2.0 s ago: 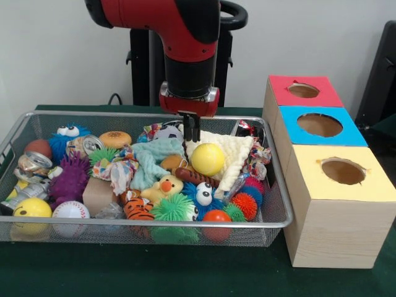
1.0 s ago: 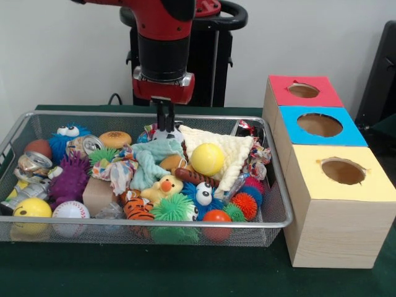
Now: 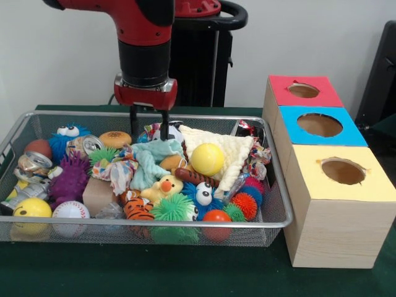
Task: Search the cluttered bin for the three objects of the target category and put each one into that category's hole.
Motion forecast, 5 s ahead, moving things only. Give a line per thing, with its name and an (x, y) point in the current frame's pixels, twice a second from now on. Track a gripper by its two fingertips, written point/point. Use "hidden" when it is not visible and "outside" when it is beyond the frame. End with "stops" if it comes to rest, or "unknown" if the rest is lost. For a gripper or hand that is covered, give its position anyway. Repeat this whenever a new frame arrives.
crumpled multicolored paper: (118, 170) (118, 170) (118, 170) (118, 170) (118, 170) (116, 171) (106, 171) (106, 171) (113, 174) stops
wooden block: (101, 196) (101, 196) (101, 196) (101, 196) (101, 196) (101, 196) (98, 197) (102, 198) (112, 199) stops
gripper: (154, 135)/(143, 134) (147, 142)/(126, 140) (127, 157)/(105, 155) (129, 173)/(106, 171) (147, 187)/(124, 186) (140, 190)/(117, 188) (107, 191)/(85, 188) (103, 193)/(81, 189) (123, 196)/(101, 193) (120, 197)/(98, 193) (109, 197)/(87, 193)

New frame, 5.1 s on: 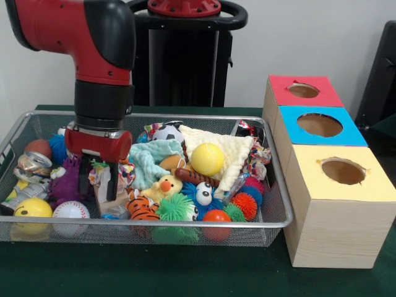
gripper: (107, 197)/(86, 193) (100, 203)/(79, 197) (108, 211)/(85, 205) (124, 214)/(101, 208) (129, 215)/(106, 210) (129, 215)/(106, 210) (129, 215)/(107, 209) (123, 211)/(101, 206) (119, 210)/(98, 204) (117, 213)/(97, 206) (117, 216)/(96, 210)

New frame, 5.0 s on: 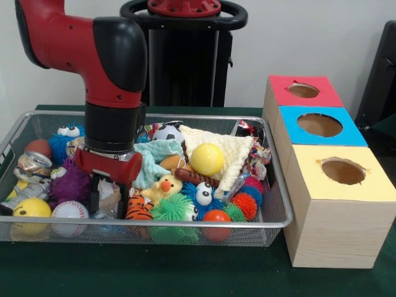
crushed clear plastic bottle: (110, 223) (107, 223) (107, 223) (106, 223) (106, 223) (107, 222) (108, 218) (107, 215) (107, 214) (110, 208) (111, 201)
crumpled multicolored paper: (110, 178) (110, 178) (110, 178) (110, 178) (110, 177) (110, 176) (112, 171) (111, 167) (111, 166) (112, 163) (113, 163)
gripper: (117, 216)/(96, 210) (114, 216)/(94, 210) (113, 219)/(93, 213) (111, 219)/(94, 213) (110, 219)/(93, 213) (111, 217)/(94, 212) (116, 207)/(103, 203) (109, 198)/(109, 198) (109, 198)/(109, 198) (110, 193)/(110, 193) (111, 183)/(111, 183)

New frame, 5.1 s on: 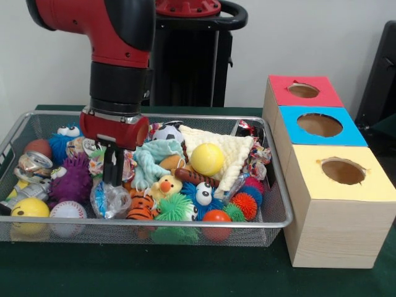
crushed clear plastic bottle: (111, 200) (108, 192) (122, 177) (144, 154) (152, 136) (158, 123) (181, 101) (206, 84) (222, 76) (242, 76) (258, 79)
crumpled multicolored paper: (113, 163) (113, 163) (120, 158) (129, 156) (115, 176) (108, 204) stops
gripper: (112, 184)/(112, 184) (107, 177)/(107, 177) (115, 162)/(115, 162) (139, 140)/(139, 140) (149, 119)/(149, 119) (151, 107)/(151, 107) (175, 84)/(175, 84) (200, 66)/(200, 66) (217, 56)/(217, 56) (235, 55)/(235, 55) (255, 58)/(255, 58)

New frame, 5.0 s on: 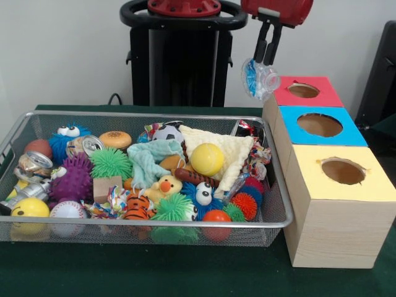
crushed clear plastic bottle: (260, 79) (268, 85) (280, 90) (297, 92) (312, 95) (316, 100) (313, 106) (313, 113) (316, 118) (317, 124) (314, 128)
gripper: (259, 59)/(259, 59) (266, 65)/(266, 65) (279, 70)/(279, 70) (294, 73)/(294, 73) (312, 76)/(312, 76) (315, 81)/(315, 81) (310, 87)/(310, 87) (312, 94)/(312, 94) (315, 102)/(315, 102) (316, 111)/(316, 111) (323, 121)/(302, 112)

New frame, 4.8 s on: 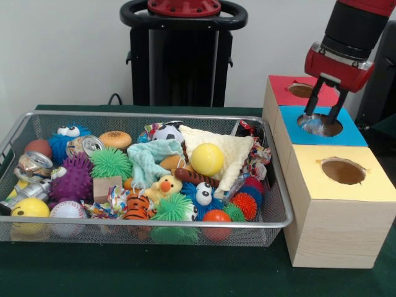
gripper: (316, 115)/(313, 114) (321, 123)/(300, 114) (326, 118)/(304, 109) (321, 95)/(297, 87) (275, 83)/(253, 74) (252, 93)/(231, 83) (248, 102)/(227, 92) (243, 113)/(222, 103) (240, 137)/(219, 127) (240, 154)/(218, 144) (247, 164)/(225, 155)

